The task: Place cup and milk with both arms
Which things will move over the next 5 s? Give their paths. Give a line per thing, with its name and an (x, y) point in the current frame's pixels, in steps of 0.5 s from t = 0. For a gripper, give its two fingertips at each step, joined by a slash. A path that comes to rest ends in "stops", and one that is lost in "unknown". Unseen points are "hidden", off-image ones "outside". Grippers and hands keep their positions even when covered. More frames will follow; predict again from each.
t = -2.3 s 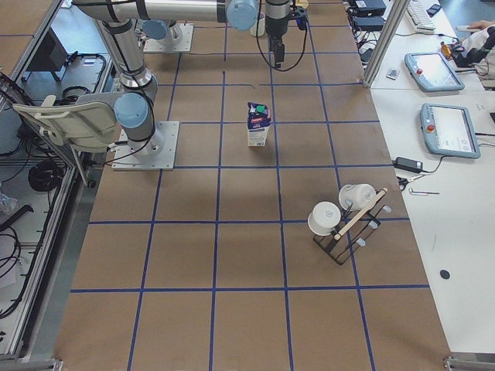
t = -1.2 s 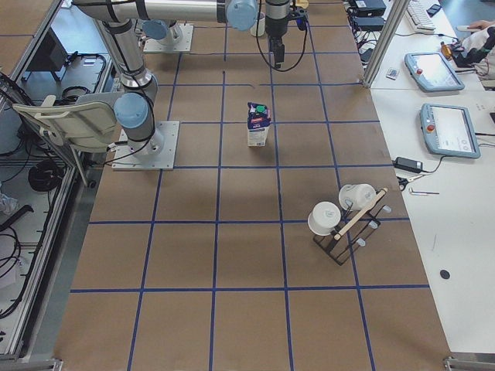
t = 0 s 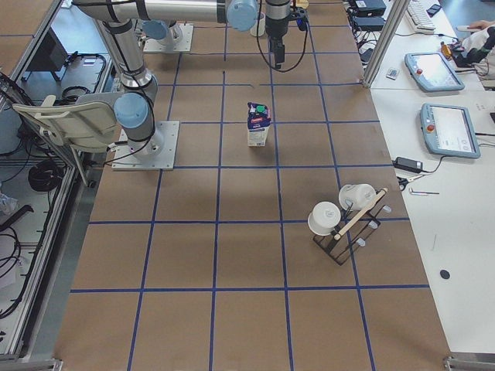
left gripper: (278, 66)/(278, 62) (279, 67)/(279, 62) (279, 67)/(279, 62) (279, 67)/(279, 63) (279, 68)/(279, 63) (279, 68)/(279, 63) (279, 68)/(279, 63) (283, 78)/(283, 73) (282, 93)/(282, 88) (275, 102)/(275, 97) (268, 109)/(268, 104)

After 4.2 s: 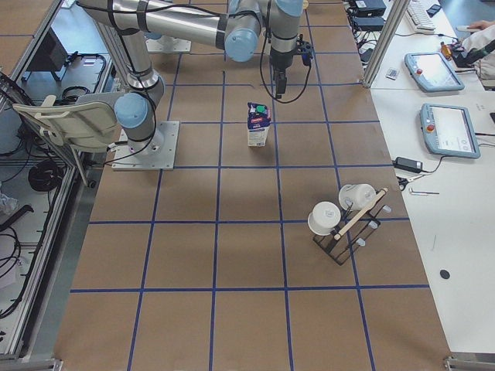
blue and white milk carton: (258, 124) (258, 125) (258, 125) (259, 124) (264, 110) (270, 96) (276, 82) (279, 74) (276, 76) stops
left gripper: (279, 98)/(279, 93) (273, 105)/(273, 100) (266, 112)/(266, 107) (260, 117)/(260, 112) (266, 102)/(266, 98) (272, 88)/(272, 84) (278, 74)/(278, 69) (281, 65)/(281, 61) (278, 67)/(278, 63) (277, 68)/(277, 63) (284, 61)/(284, 56)
right gripper: outside outside outside (279, 42)/(279, 37) (274, 23)/(274, 19) outside outside outside outside outside outside

